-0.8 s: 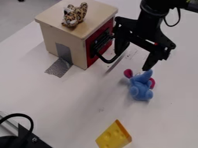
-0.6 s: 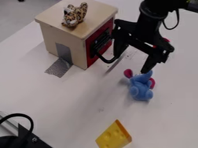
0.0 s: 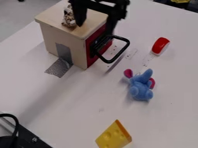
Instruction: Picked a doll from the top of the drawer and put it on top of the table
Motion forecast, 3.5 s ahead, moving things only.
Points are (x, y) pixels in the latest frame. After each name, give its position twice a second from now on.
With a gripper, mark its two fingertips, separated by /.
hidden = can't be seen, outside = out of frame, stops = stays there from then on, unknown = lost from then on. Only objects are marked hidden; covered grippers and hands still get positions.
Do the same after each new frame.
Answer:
leopard plush toy: (75, 15) (74, 15) (74, 15) (65, 22) (52, 47) (40, 71) (37, 87) (37, 98)
black robot gripper: (80, 26)/(107, 37) (60, 11)/(88, 17) (59, 12)/(84, 17) (52, 28)/(74, 33) (42, 53)/(61, 58) (32, 78)/(49, 83) (26, 92)/(46, 96) (22, 100)/(46, 104)

